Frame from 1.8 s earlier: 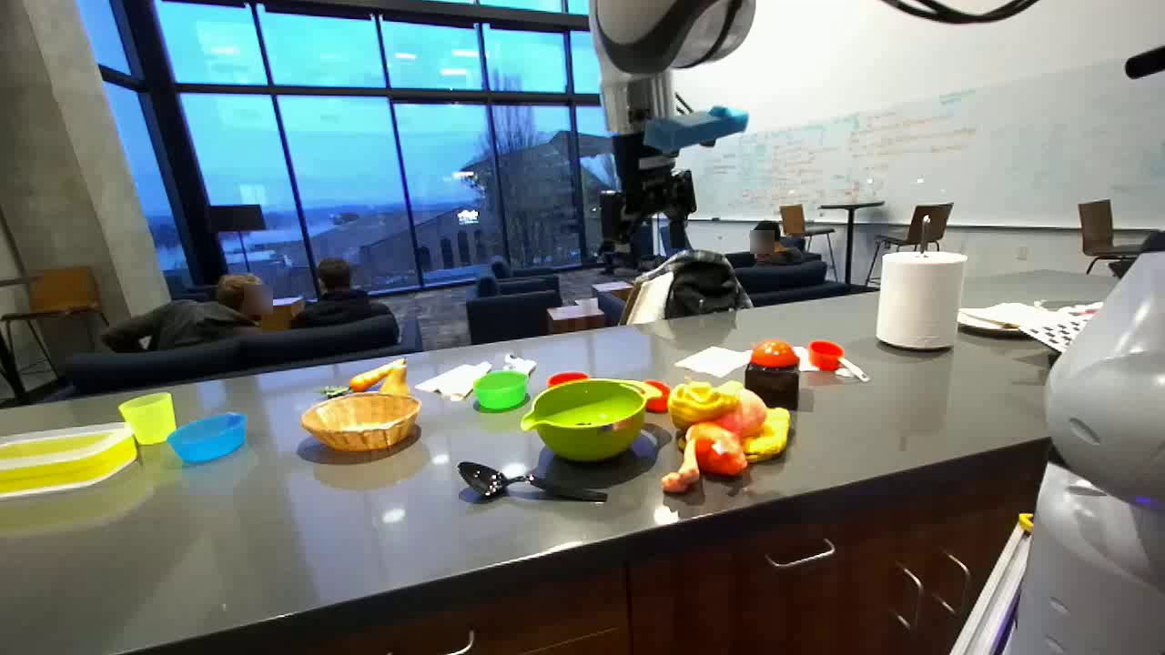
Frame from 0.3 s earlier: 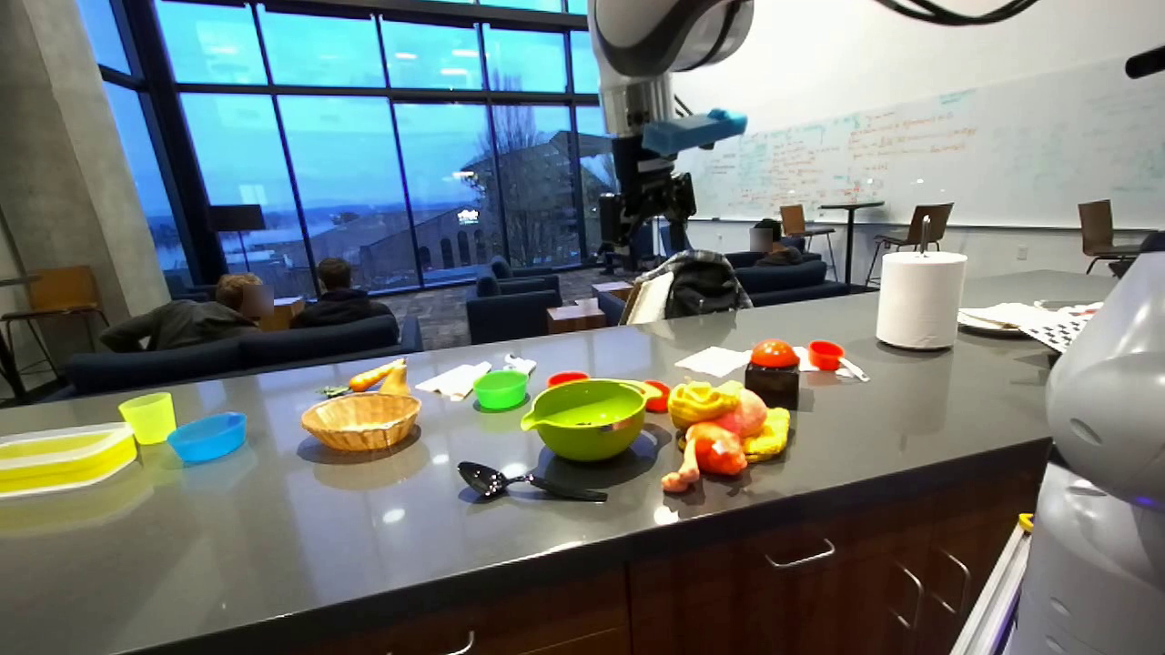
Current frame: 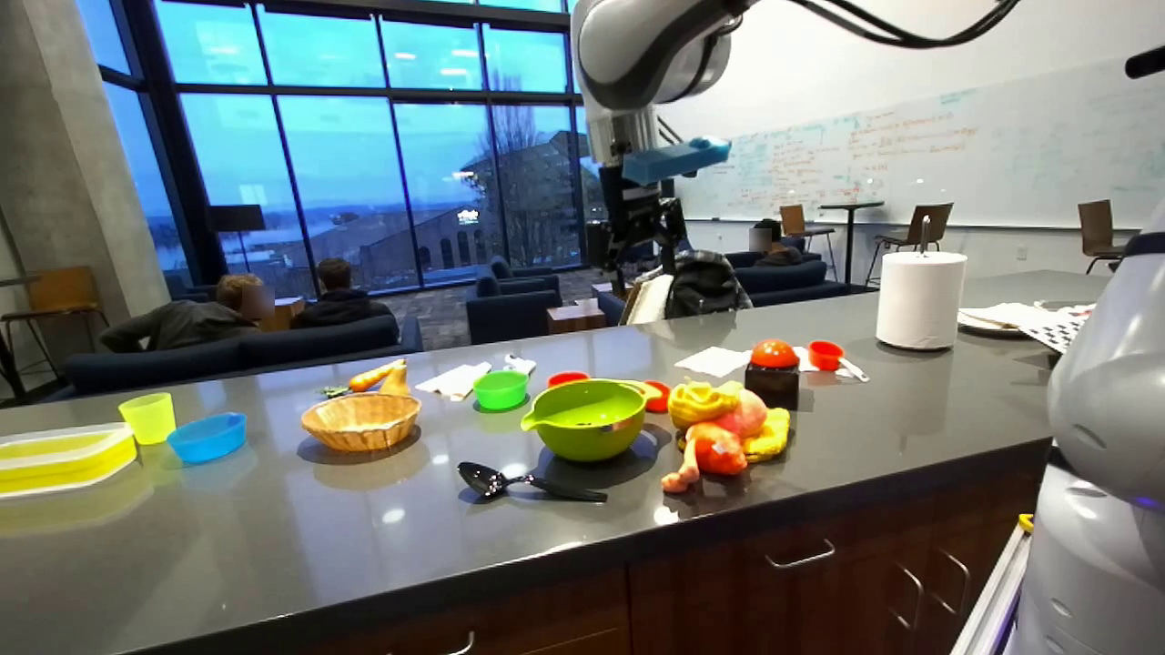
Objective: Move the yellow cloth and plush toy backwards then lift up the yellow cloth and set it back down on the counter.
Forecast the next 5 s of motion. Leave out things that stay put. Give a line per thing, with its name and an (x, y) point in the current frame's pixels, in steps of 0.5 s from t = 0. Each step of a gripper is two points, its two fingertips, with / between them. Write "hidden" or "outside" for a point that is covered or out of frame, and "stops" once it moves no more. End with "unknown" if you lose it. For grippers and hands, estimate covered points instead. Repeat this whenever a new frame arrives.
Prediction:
gripper: (666, 277)/(620, 296) (648, 321)/(601, 342) (649, 318)/(601, 338) (662, 331)/(618, 352) (676, 350)/(635, 372) (694, 347)/(653, 371) (757, 351)/(718, 376) (825, 371)/(779, 380) (788, 339)/(732, 340) (783, 338)/(726, 340) (743, 367)/(690, 364)

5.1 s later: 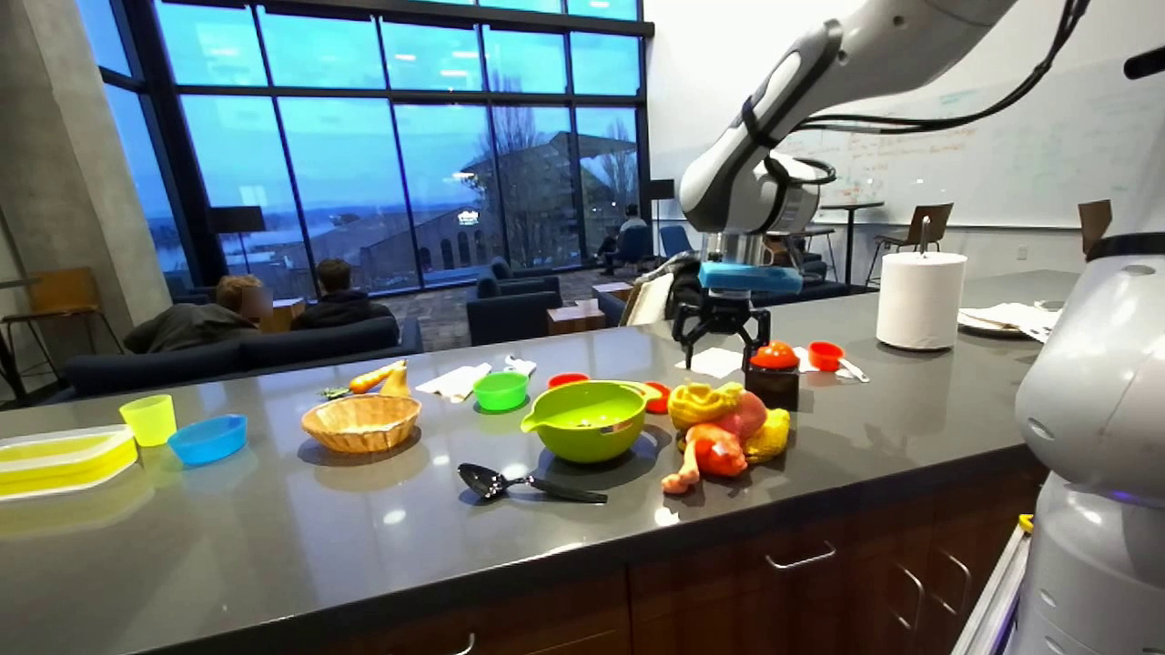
yellow knitted cloth: (726, 418) (726, 418) (723, 418) (719, 418) (715, 417) (714, 407) (707, 416) (704, 420) stops
orange and pink plush toy: (719, 438) (719, 438) (711, 440) (703, 442) (696, 444) stops
gripper: (741, 373)/(689, 370) (762, 389)/(709, 387) (754, 413)/(701, 406) (737, 421)/(706, 415) (719, 408)/(704, 405) (704, 382)/(701, 382) (699, 387)/(690, 386) (715, 401)/(676, 396) (733, 411)/(679, 405) (728, 442)/(677, 430) (714, 442)/(681, 433)

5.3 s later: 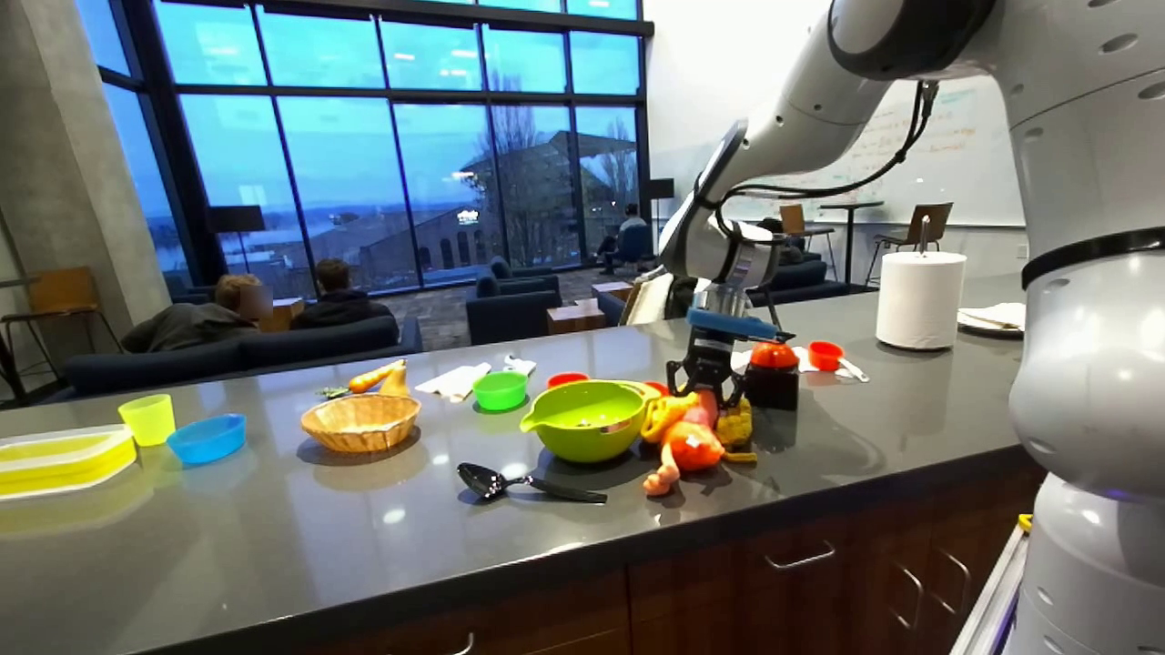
yellow knitted cloth: (697, 420) (691, 387) (678, 333) (661, 306) (655, 304) (664, 328) (675, 353) (684, 368) stops
orange and pink plush toy: (690, 442) (682, 400) (676, 341) (662, 309) (661, 305) (676, 326) (695, 353) (711, 376) (715, 383) stops
gripper: (710, 432)/(681, 426) (703, 389)/(678, 387) (697, 322)/(672, 325) (678, 288)/(654, 292) (674, 287)/(653, 290) (688, 309)/(668, 313) (705, 340)/(687, 344) (721, 346)/(690, 351) (719, 332)/(680, 337) (690, 336)/(656, 337) (688, 359)/(657, 359)

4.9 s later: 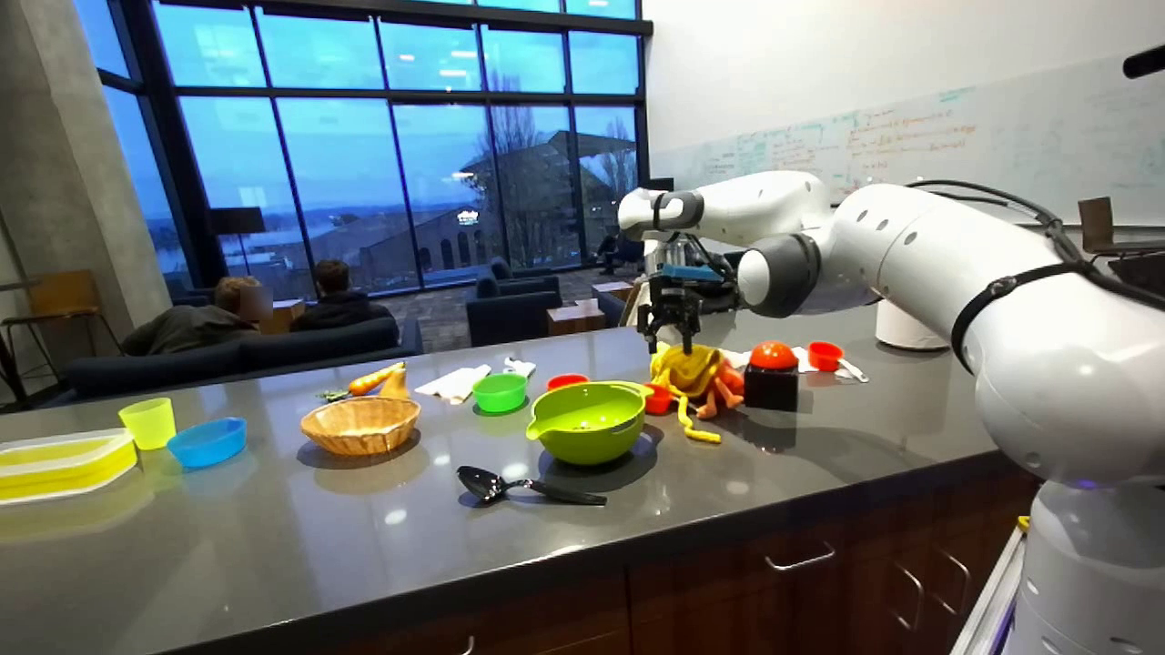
yellow knitted cloth: (686, 371) (683, 375) (681, 376) (681, 374) (677, 351) (672, 324) (665, 300) (640, 296) (616, 292) (623, 297) (648, 302)
gripper: (687, 353)/(655, 353) (687, 374)/(659, 374) (677, 380)/(667, 380) (671, 373)/(668, 373) (663, 343)/(660, 343) (663, 297)/(660, 297) (663, 264)/(659, 264) (646, 251)/(642, 251) (621, 255)/(616, 255) (618, 267)/(613, 266) (652, 270)/(647, 270)

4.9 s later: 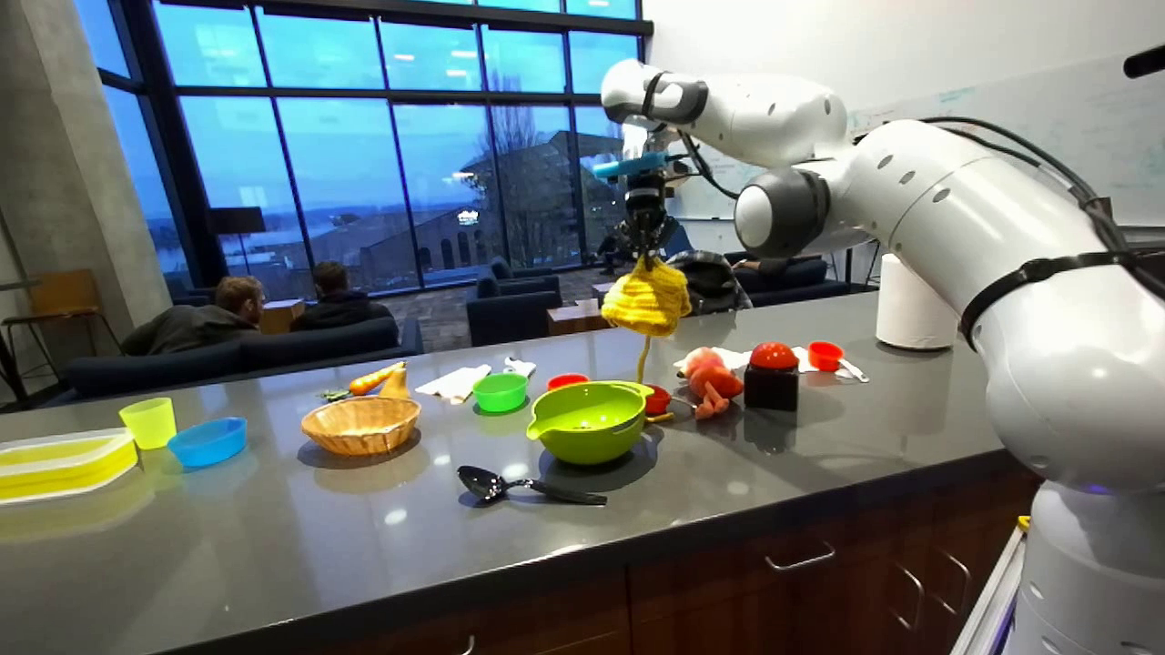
yellow knitted cloth: (646, 300) (658, 316) (663, 337) (660, 366) (658, 395) stops
gripper: (647, 270)/(643, 270) (674, 266)/(671, 267) (658, 266)/(639, 270) (642, 276)/(598, 282) (651, 297)/(607, 301) (655, 325)/(613, 328) (674, 342)/(634, 344) (686, 352)/(645, 351) (680, 367)/(640, 362) (675, 382)/(646, 377) (658, 375)/(652, 374)

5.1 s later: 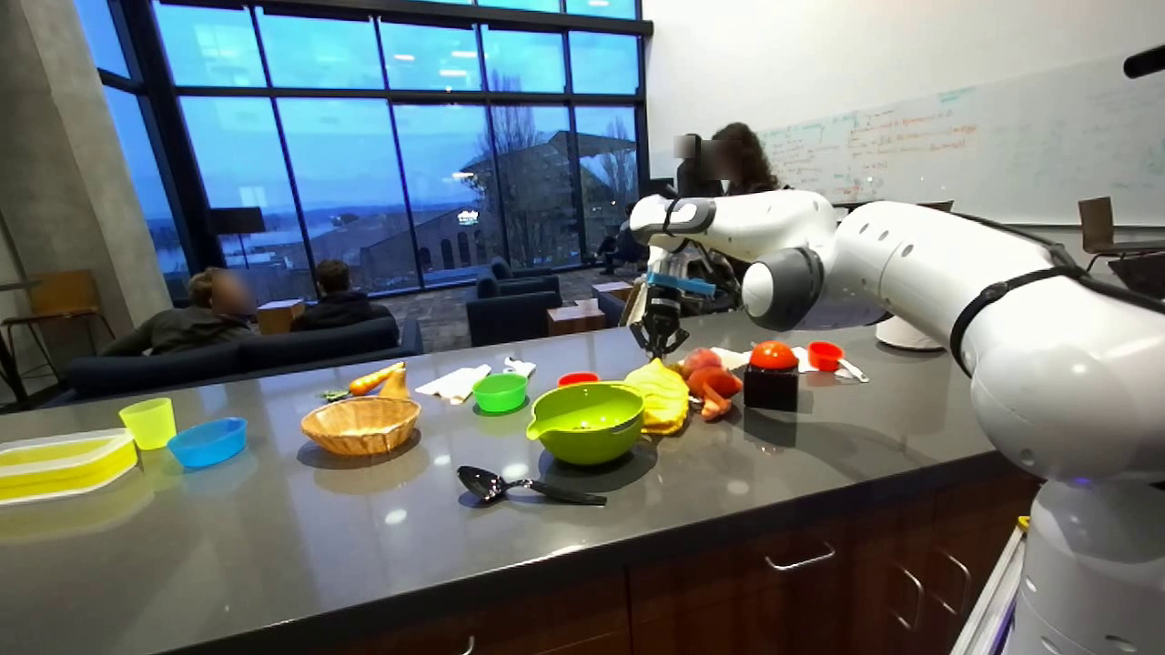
yellow knitted cloth: (655, 398) (658, 373) (661, 348) (661, 326) (658, 305) (654, 284) (647, 275) (623, 278) (606, 302) (609, 333) (617, 360)
gripper: (655, 370)/(653, 370) (652, 343)/(649, 343) (661, 304)/(658, 304) (670, 275)/(667, 275) (672, 250)/(669, 250) (658, 234)/(656, 235) (647, 231)/(646, 232) (622, 233)/(621, 233) (611, 250)/(608, 250) (615, 299)/(613, 299) (629, 317)/(626, 318)

